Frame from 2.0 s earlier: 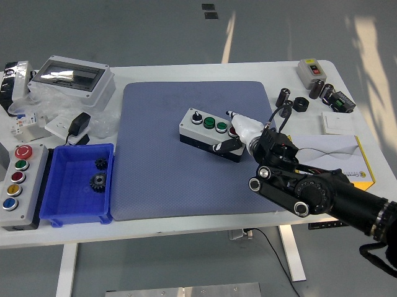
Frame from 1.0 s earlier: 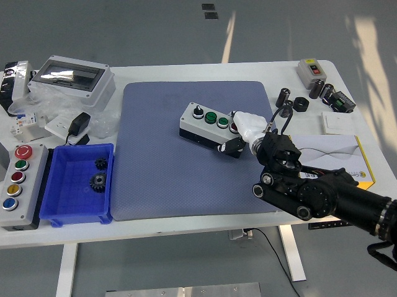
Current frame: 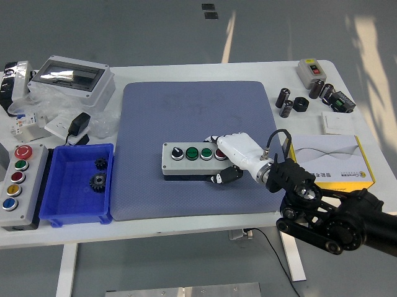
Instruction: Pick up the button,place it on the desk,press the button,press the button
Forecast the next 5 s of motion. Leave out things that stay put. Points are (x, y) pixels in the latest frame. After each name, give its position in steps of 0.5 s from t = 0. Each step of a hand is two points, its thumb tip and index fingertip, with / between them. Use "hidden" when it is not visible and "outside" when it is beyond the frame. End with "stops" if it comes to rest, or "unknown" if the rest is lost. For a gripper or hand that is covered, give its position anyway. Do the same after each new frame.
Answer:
white and black robot hand: (207, 179)/(205, 140) (209, 181)/(208, 143) (208, 182)/(207, 144) (210, 179)/(205, 137) (214, 179)/(208, 138) (222, 177)/(215, 136) (238, 155)/(233, 110) (238, 158)/(229, 132) (230, 155)/(219, 148) (230, 157)/(219, 153) (224, 149)/(211, 144)

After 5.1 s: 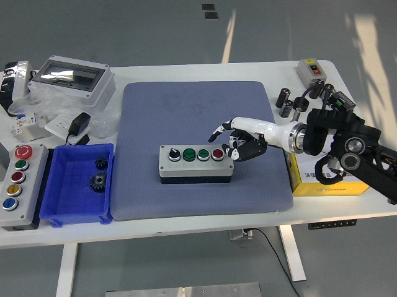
white and black robot hand: (223, 146)/(209, 141) (250, 102)/(237, 90) (269, 104)/(269, 88) (264, 110)/(269, 90) (286, 110)/(292, 87) (297, 103)/(301, 80) (304, 96)/(307, 76) (309, 89)/(310, 70) (317, 83)/(319, 62) (312, 75)/(316, 50) (302, 70)/(310, 46)

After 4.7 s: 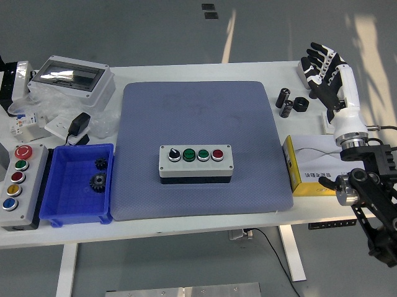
grey push-button box: (196, 163) (196, 163) (196, 163) (203, 148) (207, 136) stops
white and black robot hand: (306, 71)/(311, 44) (299, 69)/(310, 47) (293, 68)/(309, 50) (296, 70)/(312, 51) (292, 72)/(311, 51) (264, 95)/(279, 63) (224, 115)/(238, 76) (205, 125)/(220, 87) (201, 133)/(215, 95) (197, 141)/(212, 104) (198, 147)/(214, 110)
human hand on the left: outside outside (190, 59)/(178, 69) (211, 136)/(208, 160) (160, 64)/(155, 86) (133, 31)/(132, 37) outside outside outside outside outside

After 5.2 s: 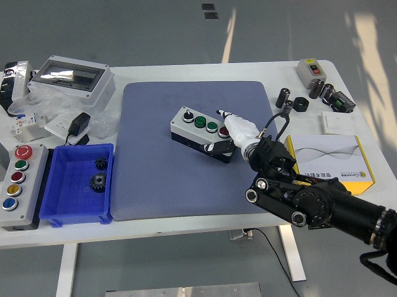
grey push-button box: (206, 134) (205, 135) (203, 136) (196, 143) (194, 163) (195, 166) (198, 167) (201, 167) (201, 169) (199, 168) (206, 168)
white and black robot hand: (200, 147)/(216, 111) (201, 150)/(217, 119) (200, 150)/(215, 119) (198, 160)/(206, 124) (200, 180)/(199, 142) (201, 182)/(199, 145) (204, 183)/(202, 147) (208, 183)/(203, 147) (209, 184)/(202, 148) (208, 181)/(200, 147) (215, 179)/(207, 142)

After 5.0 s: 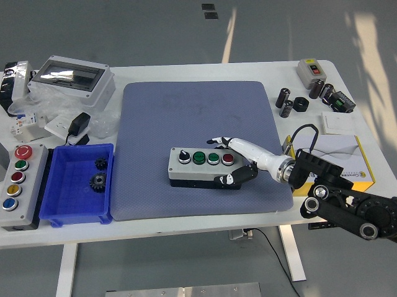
white and black robot hand: (215, 179)/(207, 142) (215, 178)/(209, 140) (215, 179)/(208, 143) (216, 178)/(209, 140) (218, 176)/(210, 138) (236, 155)/(230, 114) (256, 154)/(247, 116) (248, 152)/(237, 134) (241, 157)/(229, 152) (240, 163)/(229, 159) (230, 148)/(217, 143)

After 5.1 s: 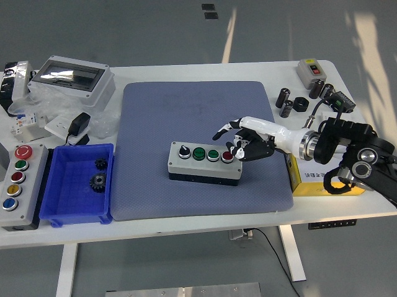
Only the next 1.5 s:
white and black robot hand: (227, 144)/(213, 139) (263, 103)/(254, 90) (319, 106)/(323, 88) (327, 101)/(336, 86)

